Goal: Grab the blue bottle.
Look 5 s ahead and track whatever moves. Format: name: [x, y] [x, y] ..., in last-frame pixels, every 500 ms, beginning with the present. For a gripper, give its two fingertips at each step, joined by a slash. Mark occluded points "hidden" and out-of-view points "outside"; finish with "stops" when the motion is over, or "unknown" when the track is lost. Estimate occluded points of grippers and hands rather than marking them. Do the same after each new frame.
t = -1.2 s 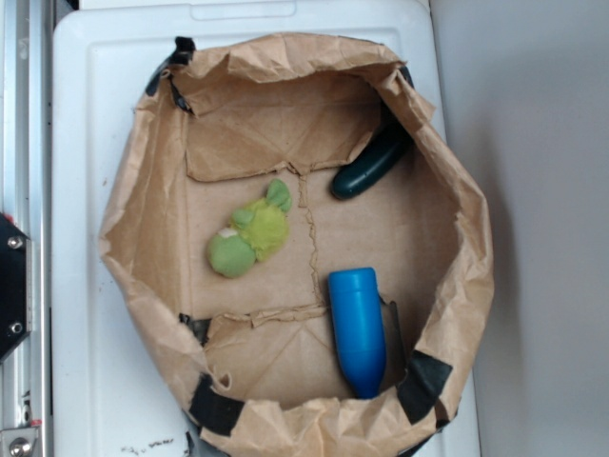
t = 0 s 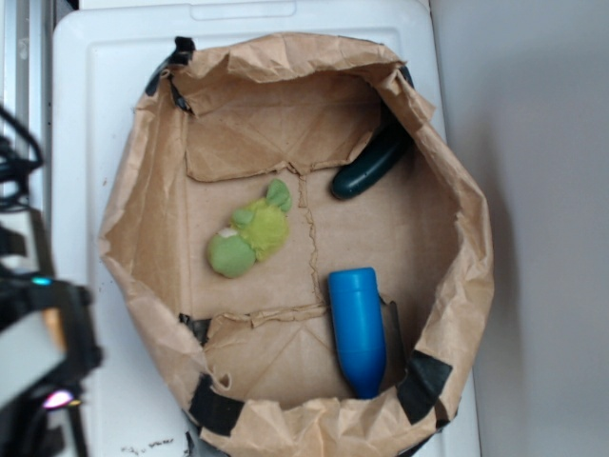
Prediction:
blue plastic bottle: [358, 330] hidden hidden hidden [358, 330] [358, 330] [360, 341] [360, 342] [360, 312] [360, 277] [360, 243]
black robot gripper: outside outside [328, 262]/[404, 267] [309, 250]/[385, 263] [281, 223]/[354, 252] [309, 227]/[378, 261] [324, 284]/[396, 308] [331, 312]/[387, 319] [332, 286]/[380, 286] [330, 254]/[377, 249] [328, 221]/[374, 211]

